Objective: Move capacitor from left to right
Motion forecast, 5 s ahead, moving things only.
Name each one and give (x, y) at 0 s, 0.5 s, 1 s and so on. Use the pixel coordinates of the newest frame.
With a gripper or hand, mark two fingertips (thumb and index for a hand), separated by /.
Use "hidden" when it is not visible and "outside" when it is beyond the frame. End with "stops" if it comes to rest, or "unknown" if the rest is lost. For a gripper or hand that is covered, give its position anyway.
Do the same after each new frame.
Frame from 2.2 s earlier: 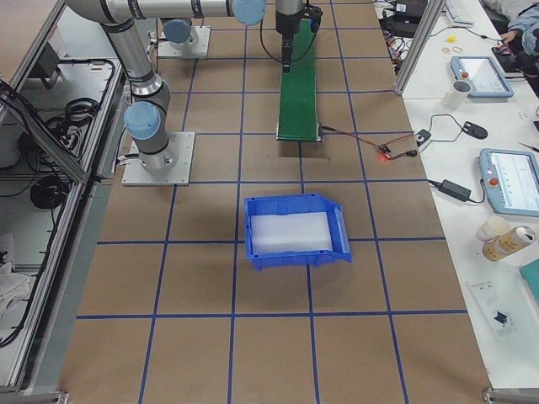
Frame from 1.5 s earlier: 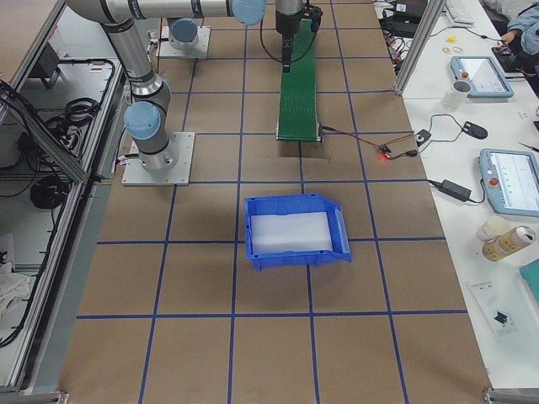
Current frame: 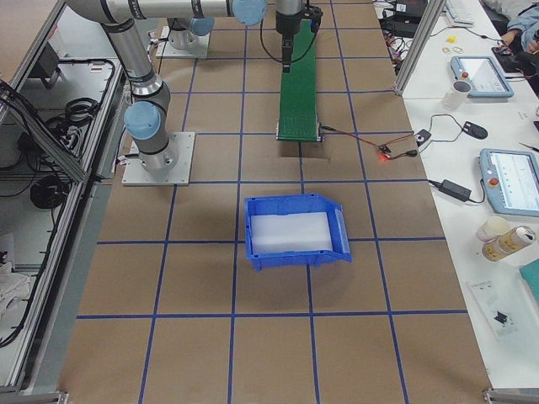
robot's left gripper: outside outside outside outside outside outside (299, 4)/(297, 7) (296, 15)/(295, 18) (295, 16)/(294, 20) outside/(291, 3) outside

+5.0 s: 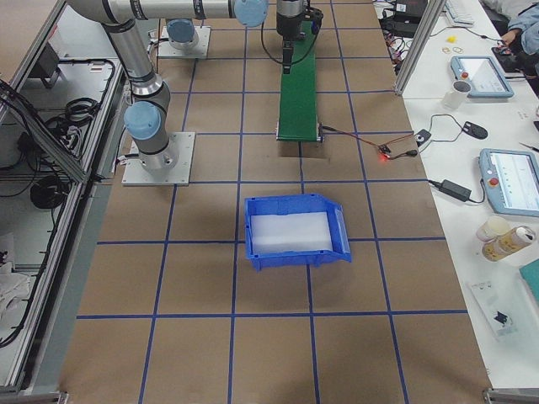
small dark capacitor: (299, 35) (299, 39) (299, 45) (299, 51) (299, 57) (299, 63) (300, 69) (300, 76) (300, 83) (300, 90) (300, 97)
robot's right gripper: (288, 58)/(287, 74) (288, 58)/(287, 74) (288, 58)/(287, 74) (288, 58)/(287, 74) (288, 57)/(287, 73) (288, 57)/(287, 73) (288, 57)/(287, 73) (288, 59)/(287, 75) (287, 71)/(285, 86) (287, 93)/(286, 108) (289, 94)/(288, 110)

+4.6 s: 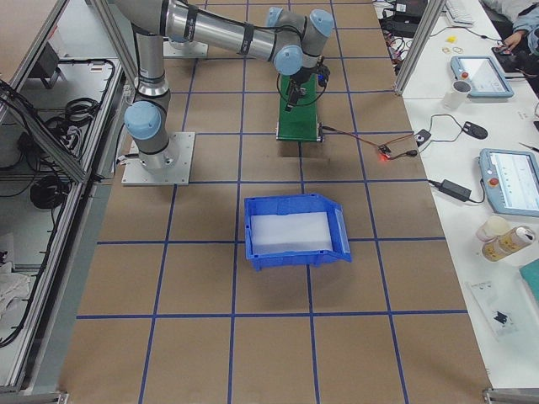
small dark capacitor: (300, 91) (300, 98) (300, 105) (300, 113) (302, 118) (305, 121) (306, 145) (301, 190) (301, 227) (294, 232) (287, 236)
person's hand: (505, 42)/(503, 48) (505, 41)/(503, 47) (504, 39)/(503, 45) (507, 34)/(506, 40) stops
robot's right gripper: (287, 95)/(286, 110) (289, 93)/(287, 109) (290, 98)/(287, 114) (296, 103)/(292, 118) (298, 116)/(296, 122) (301, 118)/(300, 124) (300, 142)/(302, 149) (292, 190)/(295, 198) (292, 226)/(296, 234) (288, 223)/(296, 237) (278, 180)/(288, 204)

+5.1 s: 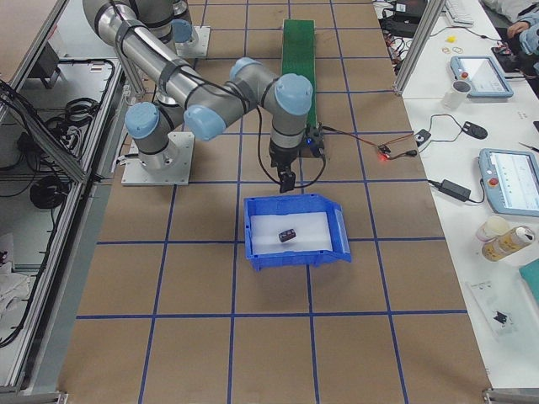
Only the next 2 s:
robot's right gripper: (275, 168)/(283, 192) (273, 92)/(276, 113) (276, 53)/(277, 70) (283, 50)/(284, 66) (285, 52)/(287, 68)

